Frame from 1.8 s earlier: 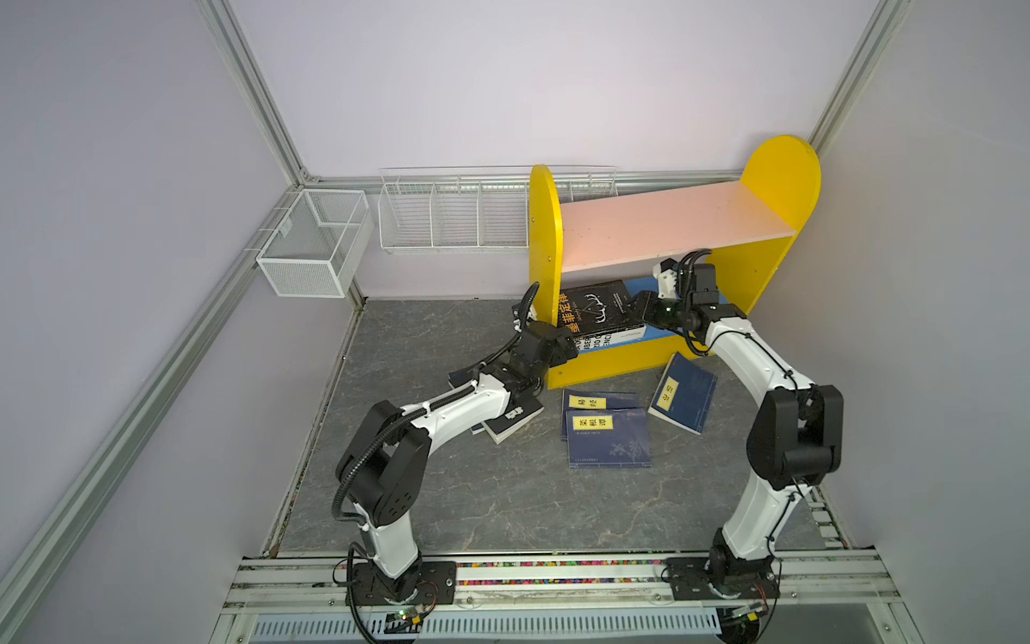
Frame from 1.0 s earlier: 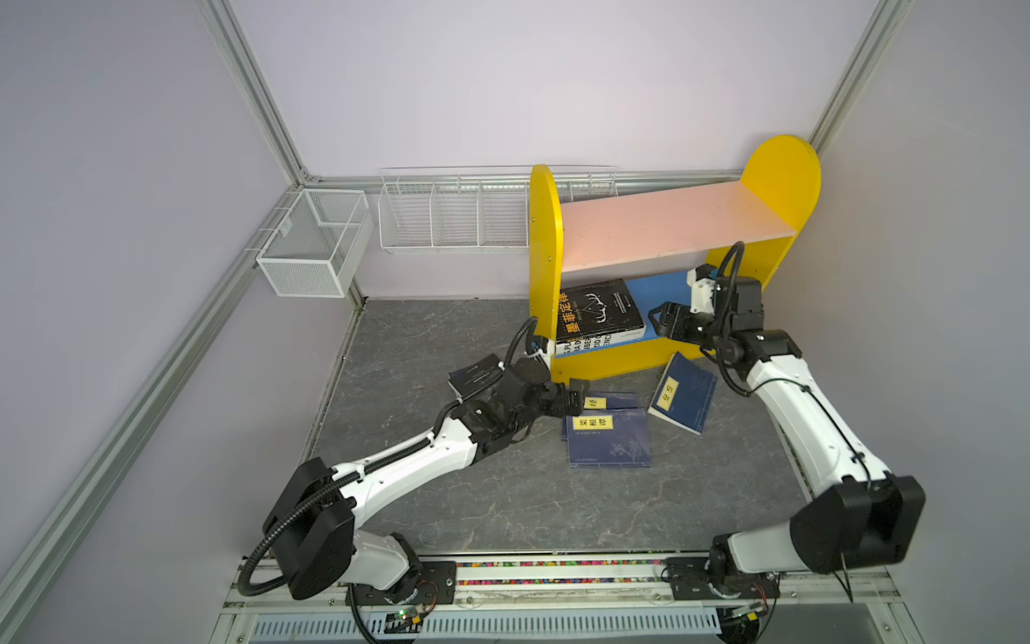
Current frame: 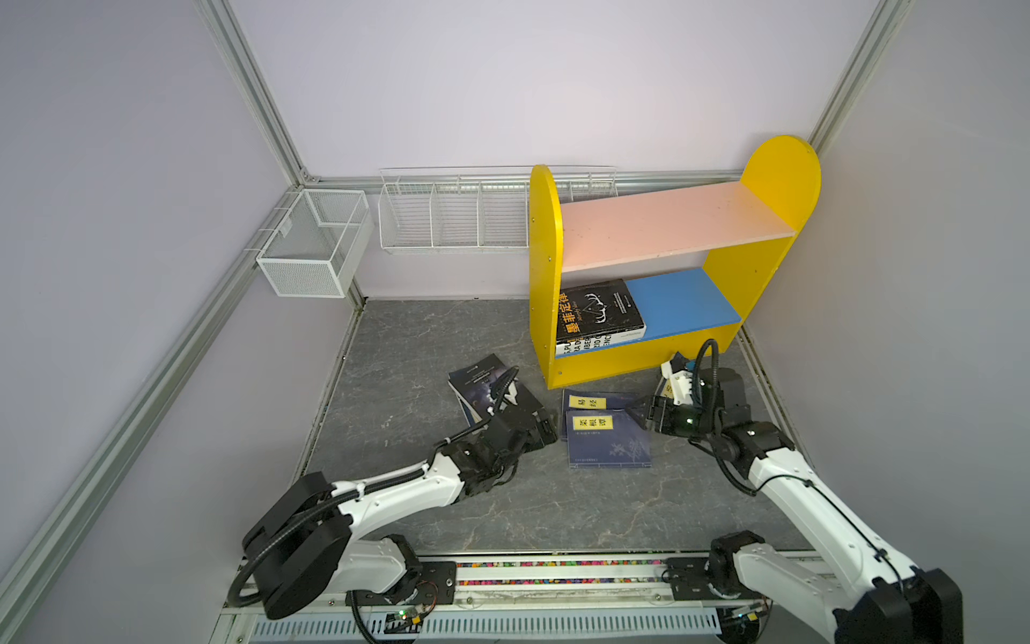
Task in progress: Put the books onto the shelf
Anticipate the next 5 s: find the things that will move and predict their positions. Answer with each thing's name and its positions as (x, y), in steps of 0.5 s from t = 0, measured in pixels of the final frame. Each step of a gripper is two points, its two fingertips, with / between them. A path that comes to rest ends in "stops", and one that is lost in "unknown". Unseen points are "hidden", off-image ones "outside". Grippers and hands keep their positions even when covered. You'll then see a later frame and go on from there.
dark wolf-cover book: (496, 398) (496, 398) (496, 398) (496, 395) (496, 393) (496, 391) (485, 382) (504, 387) (533, 395) (560, 403) (580, 396)
robot's left gripper: (519, 424)/(554, 413) (460, 459)/(490, 435) (479, 442)/(503, 420) (497, 428)/(514, 409) (505, 425)/(513, 410) (508, 421)/(510, 418) (500, 404)/(502, 401) (493, 425)/(496, 424) (519, 440)/(522, 440) (533, 442)/(534, 443) (537, 435)/(539, 436)
robot's right gripper: (625, 407)/(647, 411) (561, 406)/(580, 401) (530, 389)/(548, 385) (524, 411)/(539, 408) (525, 412)/(539, 410) (521, 411)/(539, 407) (520, 371)/(545, 363) (569, 368)/(578, 360) (573, 379)/(577, 376) (575, 358)/(575, 359) (580, 349)/(580, 349)

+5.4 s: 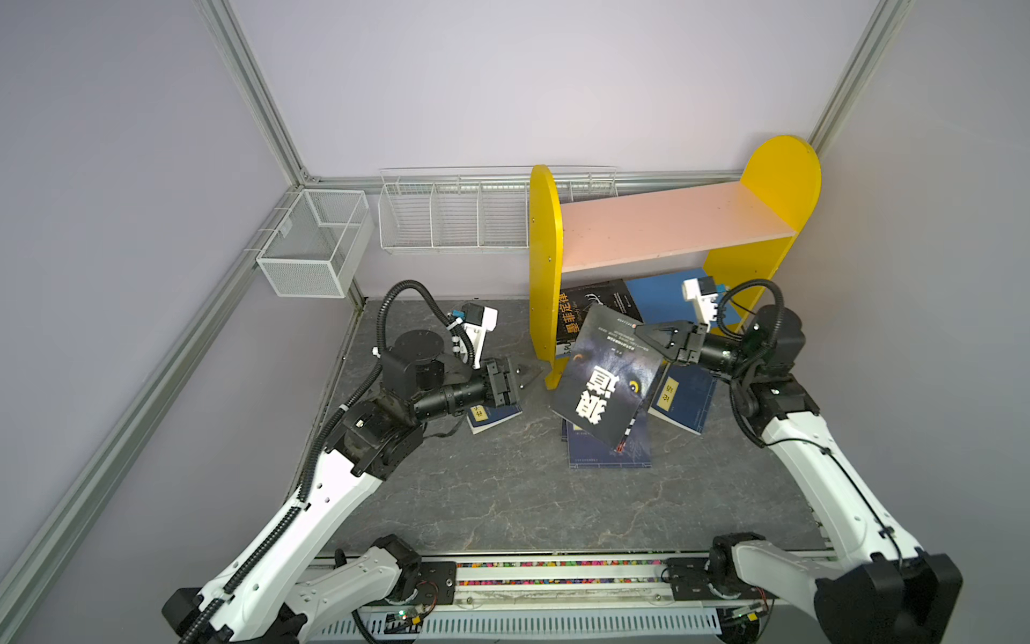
dark wolf-cover book: (610, 374) (664, 342) (695, 322) (692, 322) (657, 324) (640, 341) (627, 345) (625, 327) (625, 304) (609, 297) (603, 302)
robot's left gripper: (527, 365)/(548, 365) (583, 364)/(611, 360) (629, 360)/(650, 350) (654, 348)/(662, 342) (625, 336)/(627, 334) (610, 344)/(613, 343) (596, 345)/(599, 344) (554, 326)/(577, 323) (520, 344)/(550, 340) stops
robot's right gripper: (635, 329)/(635, 330) (740, 304)/(739, 307) (751, 297)/(750, 299) (750, 301)/(749, 303) (711, 331)/(712, 342) (680, 350)/(680, 355) (666, 354)/(666, 355) (664, 326)/(664, 328) (661, 299)/(661, 301) (643, 287)/(642, 289) (628, 299)/(629, 301)

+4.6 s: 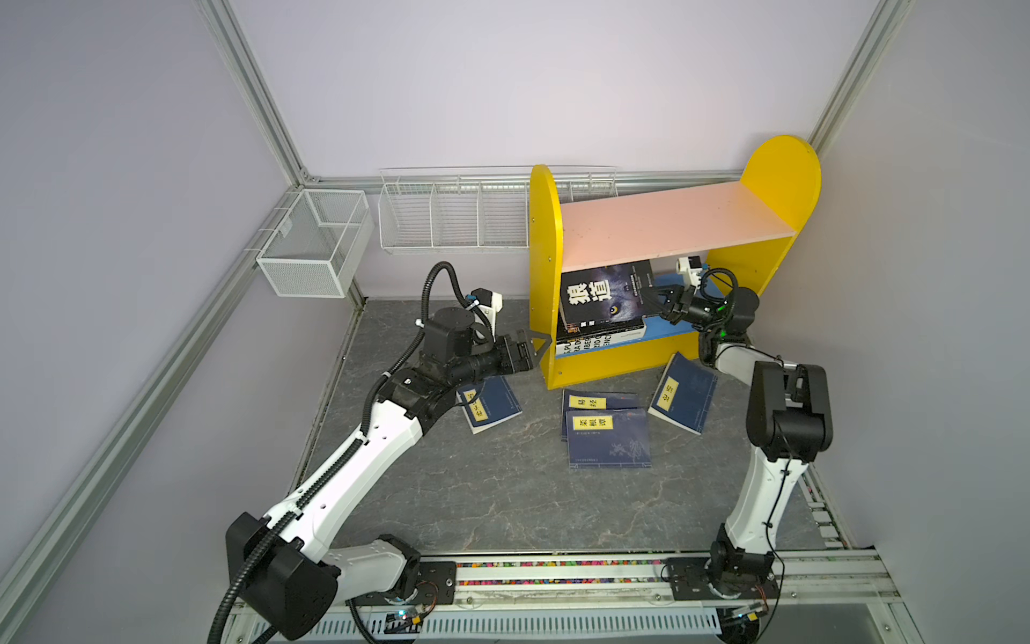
robot's left gripper: (517, 344)/(549, 339) (518, 346)/(549, 340) (518, 347)/(549, 341) (521, 349)/(551, 341) (532, 357)/(565, 349) (532, 346)/(565, 335) (532, 345)/(565, 333) (534, 345)/(567, 332) (538, 335)/(573, 322) (540, 344)/(572, 331) (540, 344)/(572, 330)
robot's right gripper: (642, 290)/(641, 291) (628, 301)/(629, 303) (629, 300)/(629, 302) (629, 294)/(630, 297) (627, 302)/(628, 304) (626, 303)/(628, 306) (627, 300)/(633, 307) stops

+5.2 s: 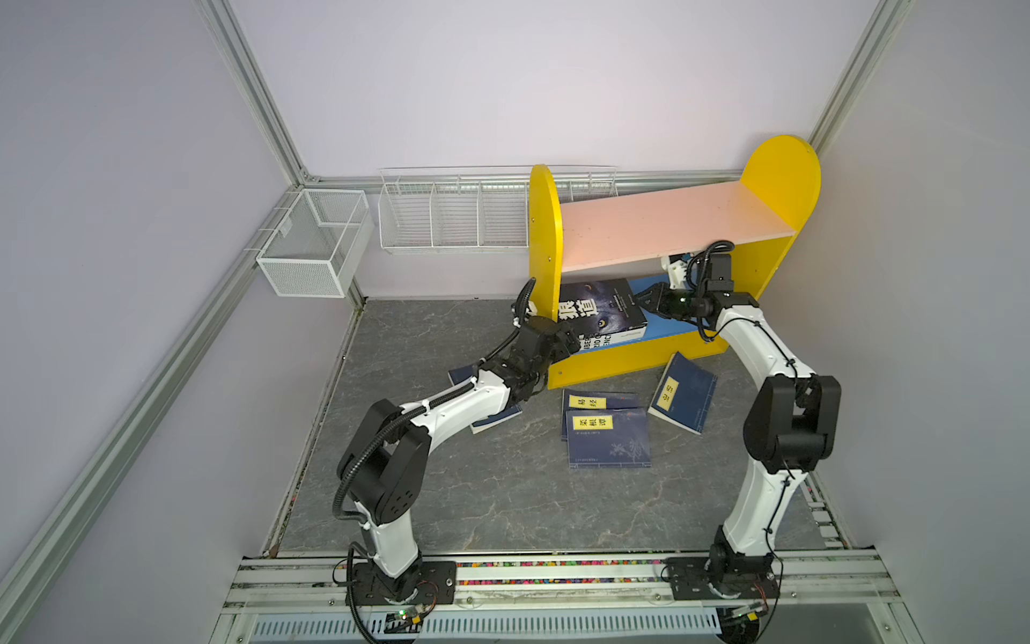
blue book with yellow label: (608, 440) (608, 440) (608, 440) (608, 440) (611, 438) (616, 436) (611, 425) (610, 420) (614, 410) (629, 389) (627, 343)
robot's left gripper: (542, 342)/(574, 328) (542, 342)/(574, 328) (542, 338)/(577, 326) (528, 381)/(564, 380) (558, 452)/(591, 451) (576, 448)/(607, 444) (572, 443)/(597, 438) (586, 423)/(602, 419) (584, 425)/(589, 423) (598, 407)/(601, 407) (587, 358)/(590, 358)
robot's right gripper: (633, 299)/(639, 301) (629, 297)/(632, 298) (623, 296)/(636, 300) (644, 328)/(667, 332) (644, 425)/(668, 435) (641, 446)/(655, 452) (635, 435)/(646, 439) (632, 432)/(643, 436) (629, 432)/(644, 436) (640, 372)/(659, 387) (656, 356)/(668, 369)

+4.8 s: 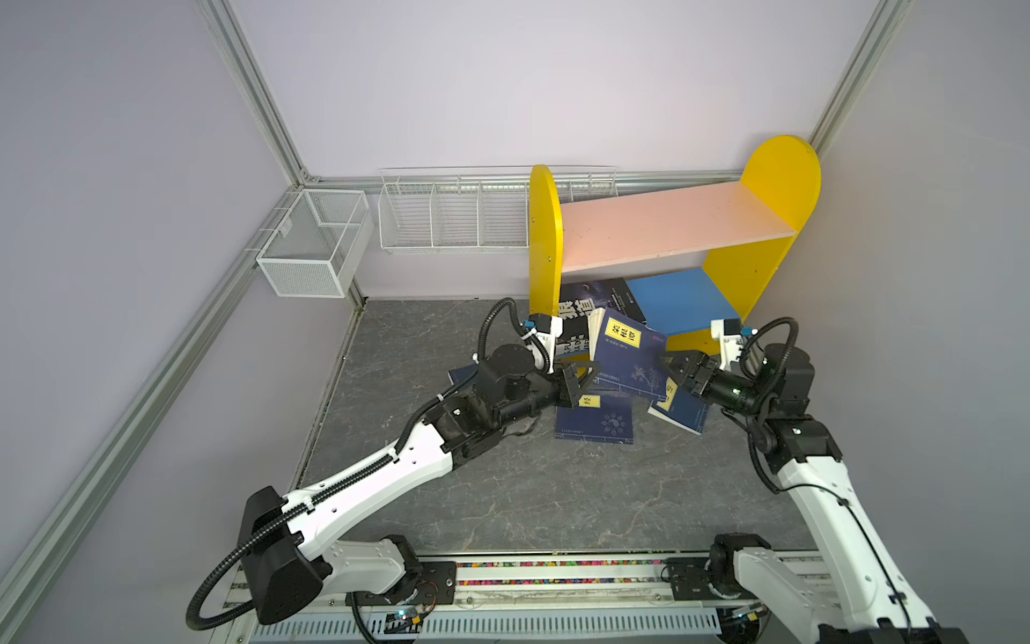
blue book with yellow label: (629, 354) (624, 327) (634, 322) (633, 324) (624, 309) (610, 295) (601, 298) (595, 301) stops
robot's left gripper: (594, 366)/(596, 366) (586, 342)/(588, 341) (593, 337)/(595, 337) (590, 338)/(593, 337) (544, 323)/(565, 315) (507, 344)/(542, 336) (511, 357)/(546, 350) (524, 338)/(559, 329) (539, 336)/(576, 328) stops
robot's right gripper: (654, 355)/(668, 366) (650, 356)/(657, 373) (658, 340)/(656, 346) (657, 338)/(657, 340) (650, 315)/(650, 317) (635, 298)/(635, 300) (616, 301)/(617, 302) (613, 303)/(614, 305) (612, 309)/(613, 311) stops

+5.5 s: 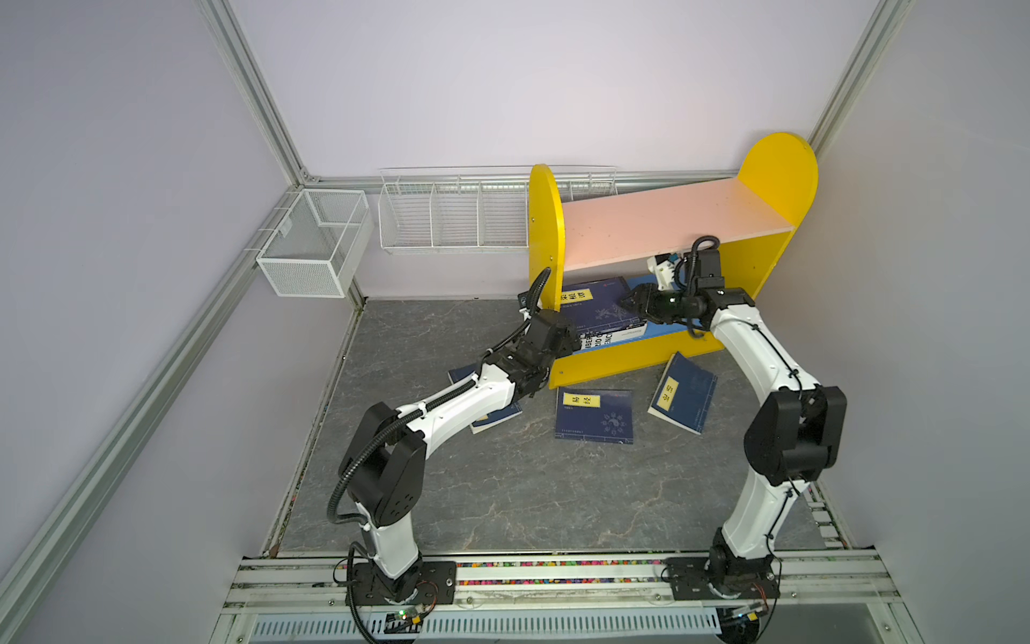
robot's left gripper: (535, 335)/(571, 325) (536, 336)/(572, 325) (538, 336)/(574, 326) (539, 336)/(576, 325) (541, 336)/(577, 325) (543, 337)/(579, 326) (538, 334)/(574, 323) (511, 357)/(550, 348) (533, 416)/(566, 414) (550, 414)/(579, 412) (567, 406)/(580, 404)
robot's right gripper: (619, 302)/(631, 307) (638, 289)/(652, 294) (633, 300)/(644, 303) (624, 307)/(635, 309) (623, 310)/(633, 312) (619, 304)/(628, 306) (619, 307)/(632, 309) (625, 305)/(647, 306) (641, 380)/(666, 384) (628, 424)/(644, 429) (622, 422)/(631, 425)

